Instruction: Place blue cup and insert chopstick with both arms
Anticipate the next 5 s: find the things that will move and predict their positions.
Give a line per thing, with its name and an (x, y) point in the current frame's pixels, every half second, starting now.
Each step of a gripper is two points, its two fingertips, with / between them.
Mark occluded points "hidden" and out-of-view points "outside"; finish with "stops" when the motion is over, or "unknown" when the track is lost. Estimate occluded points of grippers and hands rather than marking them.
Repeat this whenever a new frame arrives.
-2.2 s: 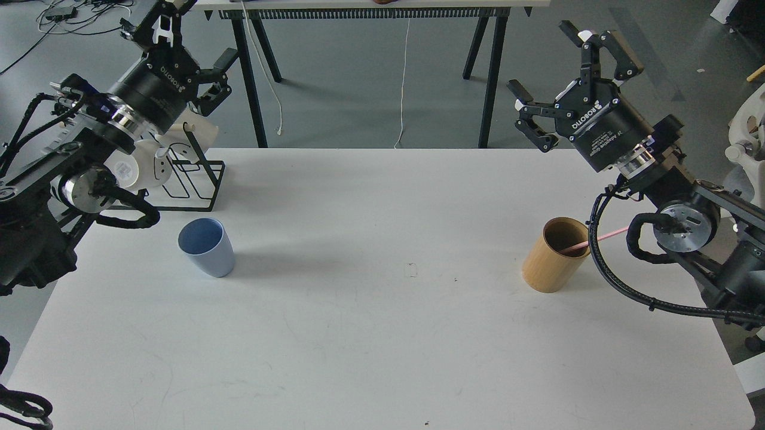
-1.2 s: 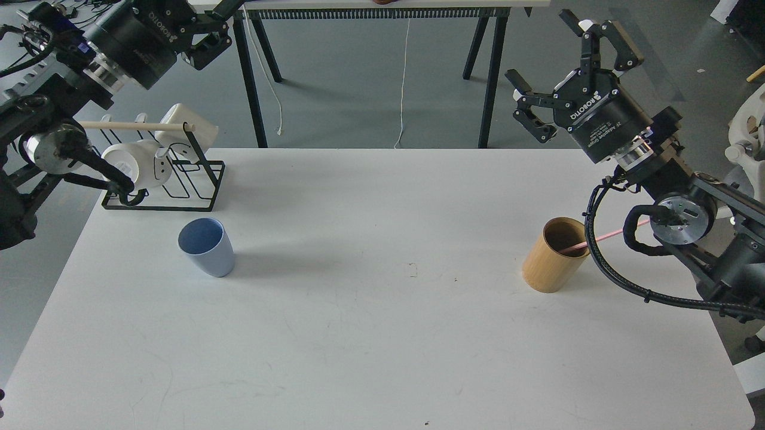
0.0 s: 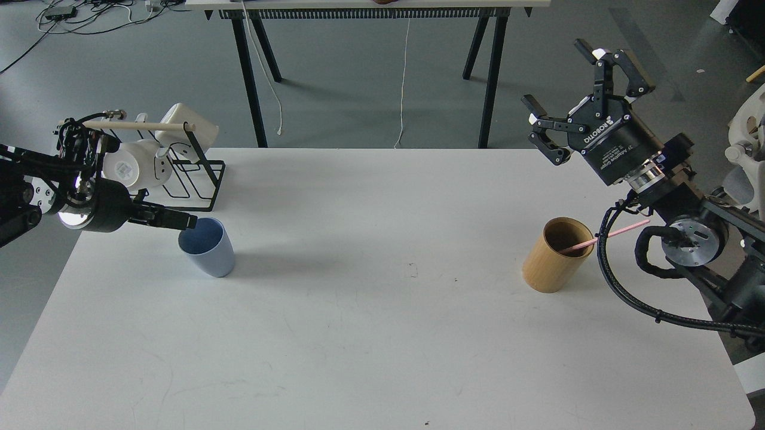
blue cup: (207, 247) (207, 247) (200, 250) (276, 228) (384, 227) (412, 236) (395, 231) (397, 239) (396, 247) (394, 252) (393, 256)
robot's left gripper: (190, 216)/(150, 206) (188, 240)/(161, 235) (180, 232)/(180, 232) (243, 190)/(243, 190) (377, 206)/(377, 206) (399, 210)/(399, 210) (384, 208)/(384, 208) (387, 215)/(386, 214) (387, 224)/(384, 222) (388, 232)/(381, 225) (413, 228)/(383, 211)
robot's right gripper: (576, 36)/(528, 87) (577, 46)/(530, 96) (579, 57)/(533, 106) (600, 50)/(552, 97) (663, 11)/(605, 59) (665, 16)/(607, 64) (663, 17)/(606, 65) (666, 20)/(609, 67) (664, 24)/(608, 70) stops

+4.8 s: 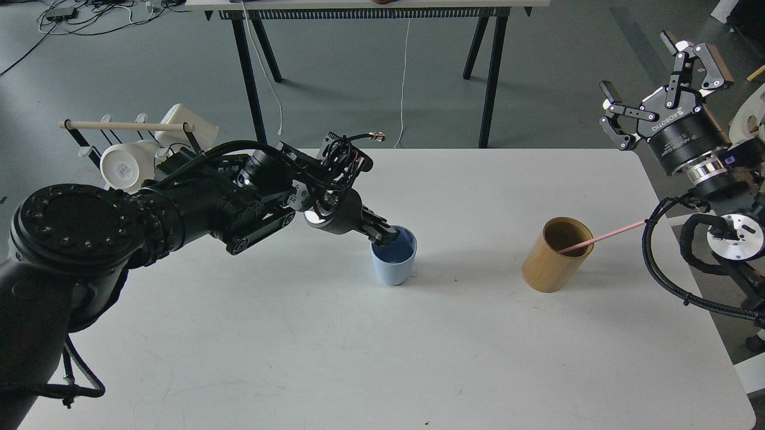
pink chopstick: (592, 240) (592, 240) (592, 240) (592, 240) (592, 240) (592, 240) (599, 234) (624, 216) (639, 164) (557, 150) (489, 185)
robot's left gripper: (397, 234)/(376, 215) (452, 189)/(418, 191) (419, 71)/(418, 114) (336, 29)/(364, 80) (335, 42)/(363, 92) (334, 53)/(362, 102) (333, 57)/(360, 105) (334, 63)/(361, 110) (345, 67)/(371, 114) (329, 75)/(354, 120) (326, 86)/(350, 130)
robot's right gripper: (664, 26)/(608, 73) (663, 4)/(617, 58) outside (707, 147)/(741, 157) (621, 212)/(642, 220) (613, 210)/(627, 216) (620, 213)/(623, 214) (651, 195)/(651, 195) (724, 119)/(724, 119) (587, 115)/(587, 115) (521, 145)/(521, 145)

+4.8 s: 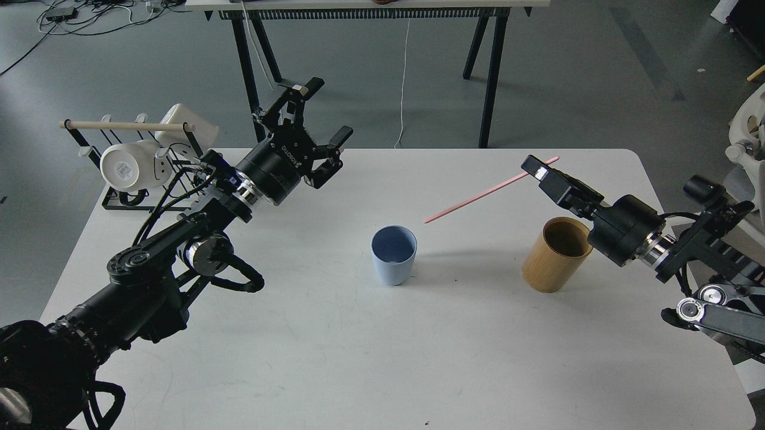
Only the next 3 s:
pink chopstick: (491, 190) (485, 174) (445, 191) (422, 216) (419, 238) stops
robot's left gripper: (326, 83)/(351, 128) (326, 88)/(351, 132) (324, 98)/(348, 141) (320, 107)/(345, 150) (320, 107)/(345, 149) (318, 93)/(344, 137) (265, 43)/(296, 90)
robot's right gripper: (524, 155)/(524, 155) (511, 133)/(511, 133) (456, 147)/(456, 147) (430, 169)/(435, 166) (420, 177)/(448, 157) (502, 17)/(514, 49) (544, 24)/(499, 84)

